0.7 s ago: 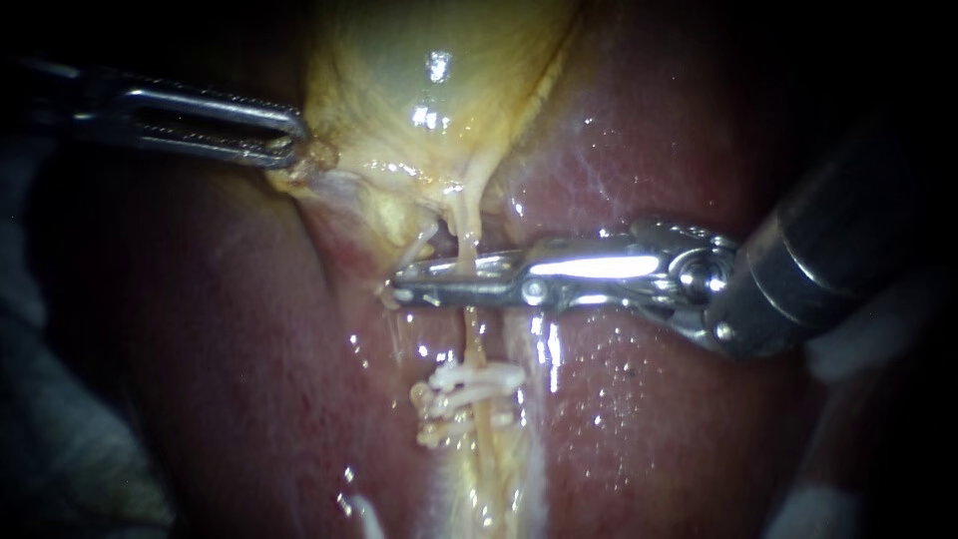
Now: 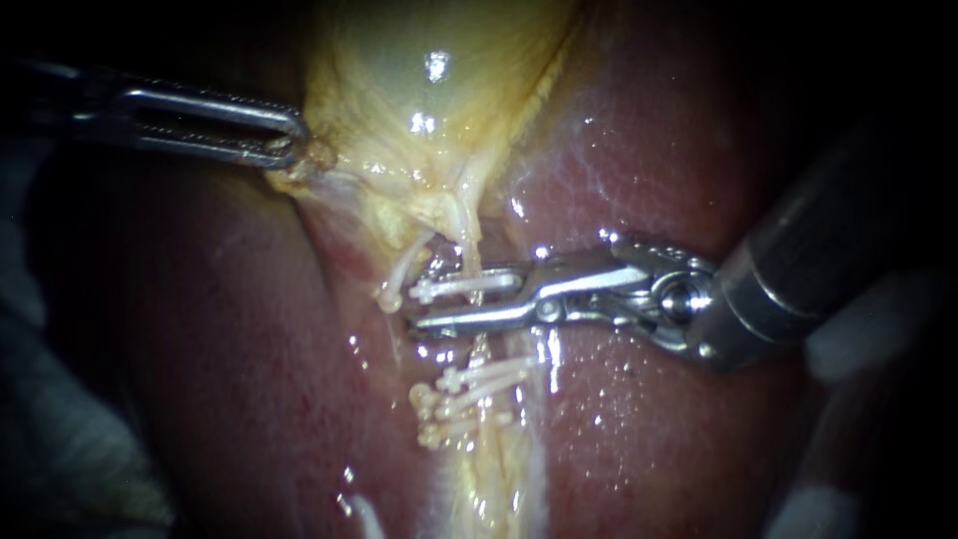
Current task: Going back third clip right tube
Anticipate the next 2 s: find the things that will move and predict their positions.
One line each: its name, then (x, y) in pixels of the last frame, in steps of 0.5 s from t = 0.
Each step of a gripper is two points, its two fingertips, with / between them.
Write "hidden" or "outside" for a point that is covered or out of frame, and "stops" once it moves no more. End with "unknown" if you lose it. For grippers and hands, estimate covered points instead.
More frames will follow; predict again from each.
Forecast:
left gripper: (305, 129)/(298, 154) (304, 129)/(297, 154) (309, 129)/(302, 154) (322, 129)/(314, 154) (335, 129)/(327, 154)
right gripper: (413, 283)/(407, 326) (438, 276)/(432, 333) (474, 267)/(469, 336) (526, 254)/(522, 334) (578, 240)/(576, 332)

